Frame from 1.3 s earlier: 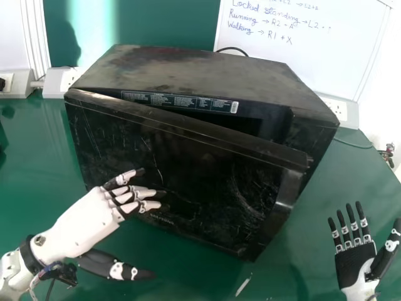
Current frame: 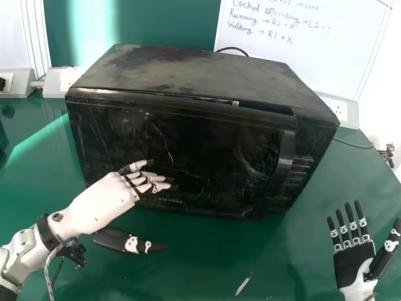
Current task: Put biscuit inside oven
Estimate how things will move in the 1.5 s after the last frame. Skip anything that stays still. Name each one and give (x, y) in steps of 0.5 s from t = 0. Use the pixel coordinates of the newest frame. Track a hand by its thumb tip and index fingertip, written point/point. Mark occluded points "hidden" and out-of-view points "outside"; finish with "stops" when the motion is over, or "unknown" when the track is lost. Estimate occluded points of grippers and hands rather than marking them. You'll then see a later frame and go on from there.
left robot hand: (166, 247)/(178, 187) (172, 236)/(184, 179) (177, 232)/(188, 175) (165, 240)/(181, 179)

